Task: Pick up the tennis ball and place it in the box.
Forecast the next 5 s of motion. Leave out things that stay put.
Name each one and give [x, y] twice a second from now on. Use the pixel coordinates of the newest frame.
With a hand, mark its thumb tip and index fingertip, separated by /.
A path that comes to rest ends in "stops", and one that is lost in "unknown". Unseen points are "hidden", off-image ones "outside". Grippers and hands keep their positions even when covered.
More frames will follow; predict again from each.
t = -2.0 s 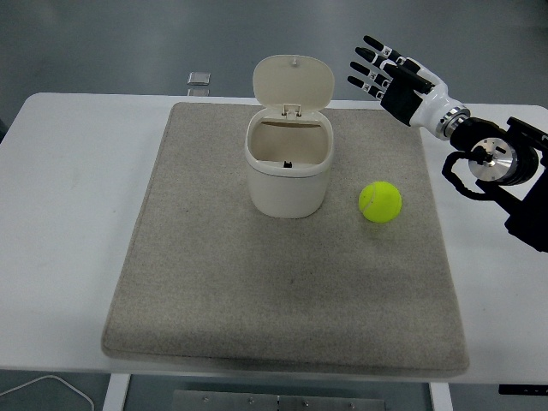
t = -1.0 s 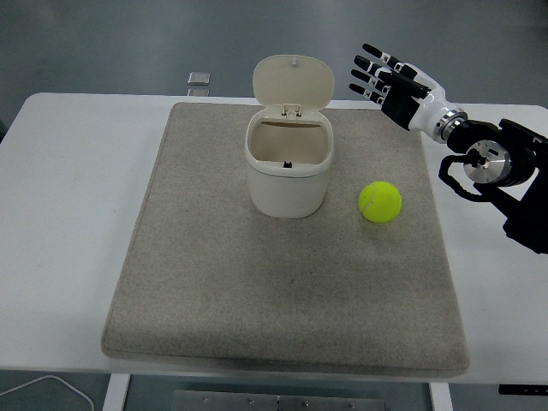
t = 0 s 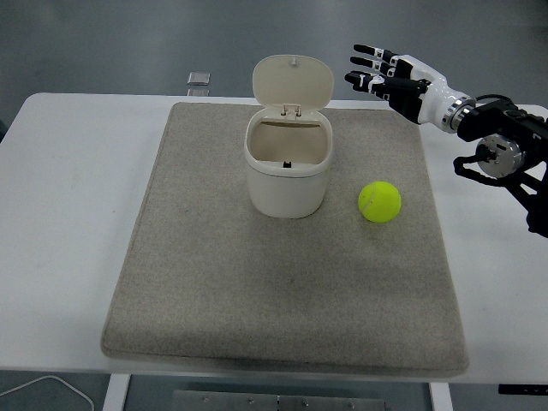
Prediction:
yellow tennis ball: [380, 202] [380, 202] [380, 202] [380, 202] [380, 202] [380, 202] [380, 202] [380, 202] [381, 201] [384, 194] [390, 167]
black and white robot hand: [347, 77]/[355, 48] [355, 124]/[353, 83] [382, 161]/[367, 110] [393, 199]/[369, 145] [392, 219]/[366, 165] [385, 225]/[360, 172] [383, 227]/[358, 174] [379, 228]/[355, 180] [380, 224]/[358, 187] [383, 217]/[362, 180] [389, 192]/[364, 154]

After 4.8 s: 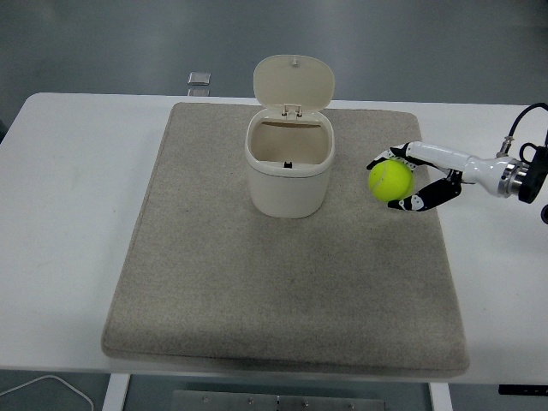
yellow tennis ball: [390, 182] [387, 148] [310, 126] [305, 128] [305, 128] [296, 149] [295, 160] stops
black and white robot hand: [389, 205]/[367, 168] [388, 176]/[357, 135] [312, 156]/[278, 112] [307, 155]/[277, 116] [306, 154]/[277, 115] [304, 160]/[270, 110] [336, 147]/[302, 99] [378, 106]/[356, 59] [408, 68]/[400, 25] [400, 47]/[404, 15] [398, 46]/[407, 19]

